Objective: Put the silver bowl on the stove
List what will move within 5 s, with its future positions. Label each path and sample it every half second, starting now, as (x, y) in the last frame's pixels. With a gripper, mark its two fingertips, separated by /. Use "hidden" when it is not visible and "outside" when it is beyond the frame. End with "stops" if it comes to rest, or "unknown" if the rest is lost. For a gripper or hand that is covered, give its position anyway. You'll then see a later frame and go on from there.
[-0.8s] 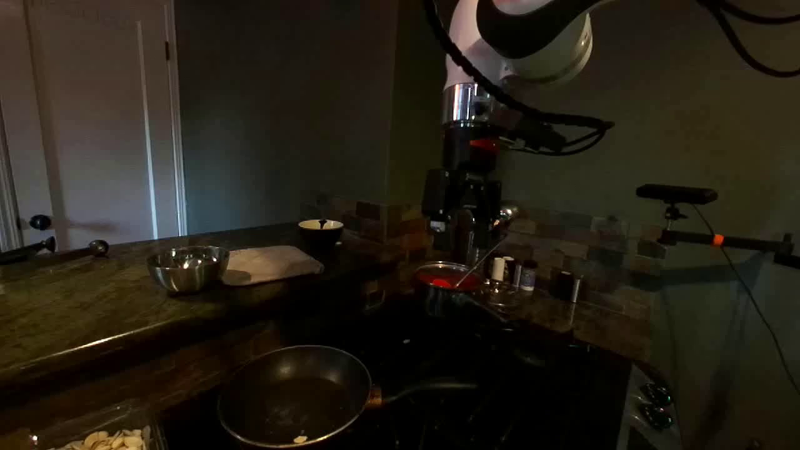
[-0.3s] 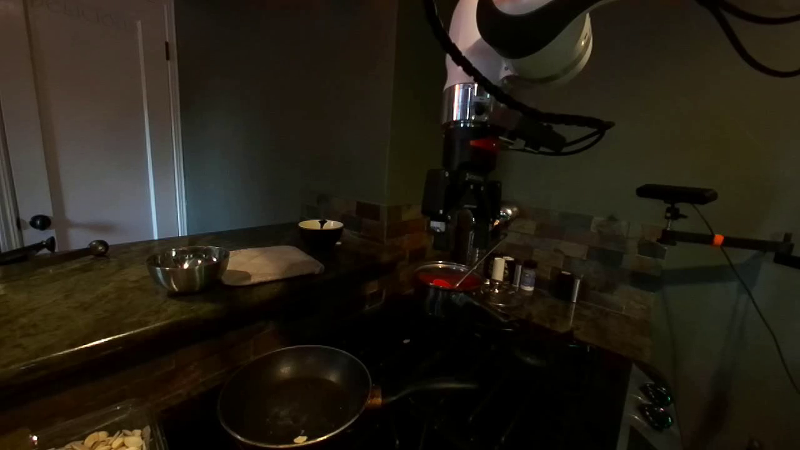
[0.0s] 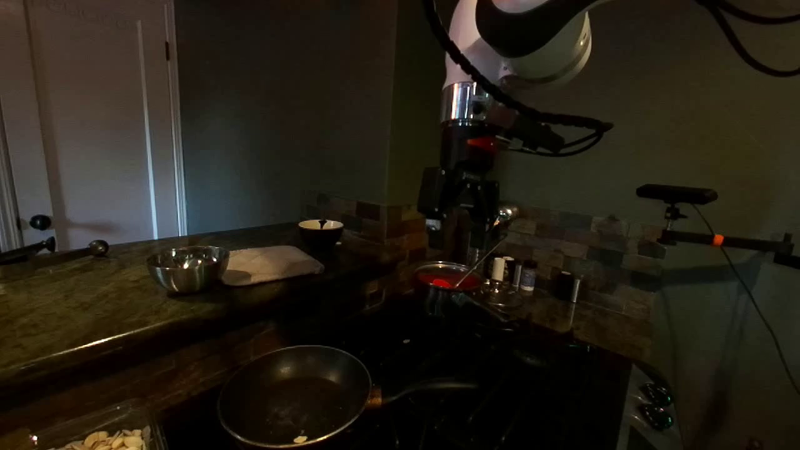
silver bowl: (189, 270) (189, 270) (189, 270) (189, 270) (189, 270) (189, 270) (189, 270) (189, 270) (187, 232) (227, 203) (298, 246)
gripper: (475, 248)/(438, 249) (384, 230)/(335, 218) (323, 217)/(269, 200) (318, 224)/(267, 206) (267, 252)/(214, 235) (260, 262)/(211, 248) (243, 268)/(215, 261) (230, 273)/(228, 272) (226, 243)/(224, 243) (269, 207)/(268, 206) (339, 245)/(337, 245)

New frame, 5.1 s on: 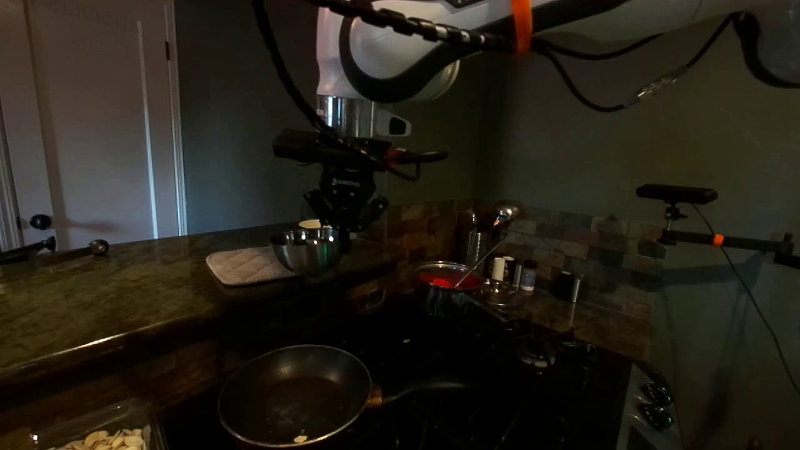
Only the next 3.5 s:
silver bowl: (308, 251) (344, 273) (364, 277) (382, 296) (401, 318) (406, 321) (401, 319) (399, 320)
gripper: (348, 252)/(346, 251) (380, 273)/(379, 273) (396, 275)/(395, 274) (417, 316)/(416, 316) (437, 333)/(436, 332) (431, 328)/(430, 327) (427, 331)/(425, 330) (425, 335)/(415, 329)

